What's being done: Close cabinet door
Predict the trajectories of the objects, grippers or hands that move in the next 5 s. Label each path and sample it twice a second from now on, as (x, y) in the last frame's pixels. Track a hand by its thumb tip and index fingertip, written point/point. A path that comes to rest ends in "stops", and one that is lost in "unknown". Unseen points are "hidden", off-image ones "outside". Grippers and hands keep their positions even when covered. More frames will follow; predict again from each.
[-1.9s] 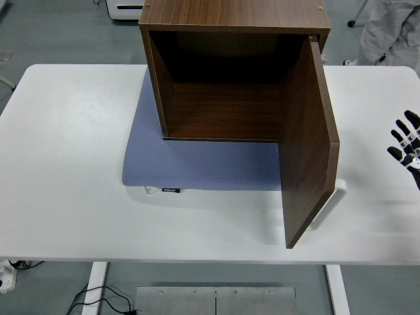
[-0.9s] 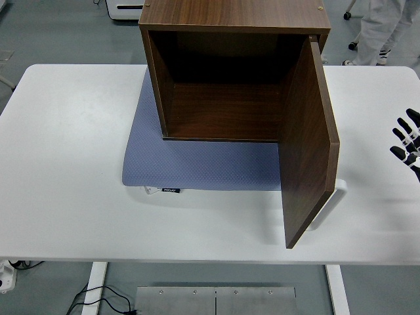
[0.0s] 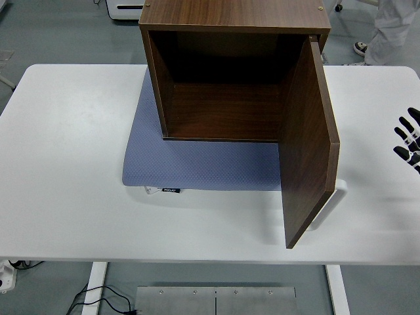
wooden cabinet door with white handle: (307, 141) (307, 141) (307, 141) (307, 141) (307, 141) (307, 141) (302, 141) (294, 140) (281, 137) (267, 131) (257, 125)
black and white robot hand: (394, 149)/(409, 110) (413, 154)/(419, 113) outside (410, 229)/(402, 180) (379, 254)/(366, 190) (352, 265)/(342, 202) (328, 265)/(322, 202) (302, 261)/(297, 196) (284, 257)/(274, 187) (264, 240)/(254, 169) (242, 234)/(238, 163)

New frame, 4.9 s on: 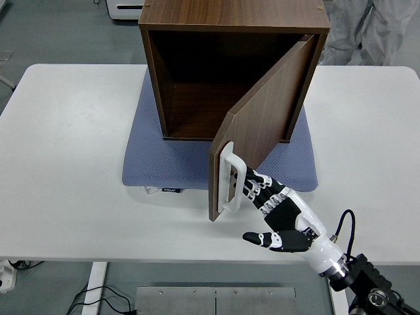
wooden cabinet door with white handle: (258, 125) (251, 120) (246, 116) (242, 110) (237, 101) (235, 97) (234, 92) (234, 87) (235, 84) stops
black and white robot hand: (243, 236)/(239, 164) (232, 222)/(235, 154) (226, 211)/(232, 145) (211, 204)/(220, 141) (203, 180)/(214, 123) (183, 181)/(193, 123) (179, 164)/(190, 110) (193, 140)/(205, 95) (198, 136)/(211, 94) (201, 145)/(214, 100) (225, 164)/(236, 112)

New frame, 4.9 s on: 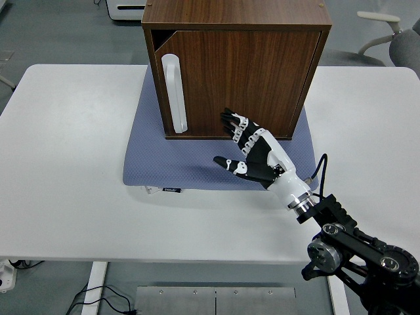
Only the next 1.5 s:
black and white robot hand: (214, 159)/(225, 109) (258, 177)/(267, 122) (304, 150)/(318, 102) (343, 125)/(363, 84)

